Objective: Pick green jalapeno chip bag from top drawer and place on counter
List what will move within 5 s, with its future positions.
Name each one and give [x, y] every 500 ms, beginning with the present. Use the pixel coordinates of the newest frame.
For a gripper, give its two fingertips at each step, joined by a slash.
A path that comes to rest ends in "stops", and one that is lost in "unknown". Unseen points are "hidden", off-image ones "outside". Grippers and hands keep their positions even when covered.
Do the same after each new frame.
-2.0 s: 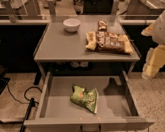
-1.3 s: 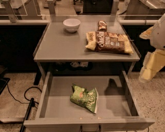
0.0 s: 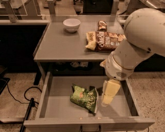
robot gripper: [104, 105]/[100, 64] [99, 110]/[97, 71] [90, 111]/[89, 77] [87, 113]/[88, 79] [84, 113]/[87, 81] [82, 112]/[85, 82] [79, 111]/[84, 82] [80, 112]/[85, 83] [79, 109]/[84, 85] [79, 105]/[83, 87] [80, 100]/[83, 89]

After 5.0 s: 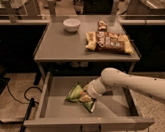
green jalapeno chip bag: [82, 97] [81, 95] [79, 90] [77, 83] [75, 75] [71, 65] [71, 61] [69, 47] [67, 43] [65, 42] [65, 42]
robot gripper: [80, 100]/[83, 89] [79, 97]/[83, 88] [77, 91]/[82, 82] [75, 84]/[80, 74] [73, 77]/[78, 66] [69, 67]/[75, 55] [68, 62]/[75, 50] [67, 49]/[73, 37] [65, 45]/[70, 34] [63, 44]/[68, 33] [63, 44]/[67, 33]

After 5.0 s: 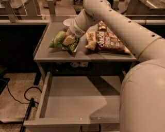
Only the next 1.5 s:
robot gripper: [63, 44]/[67, 33] [62, 44]/[67, 33] [63, 49]/[66, 31] [64, 54]/[66, 28]

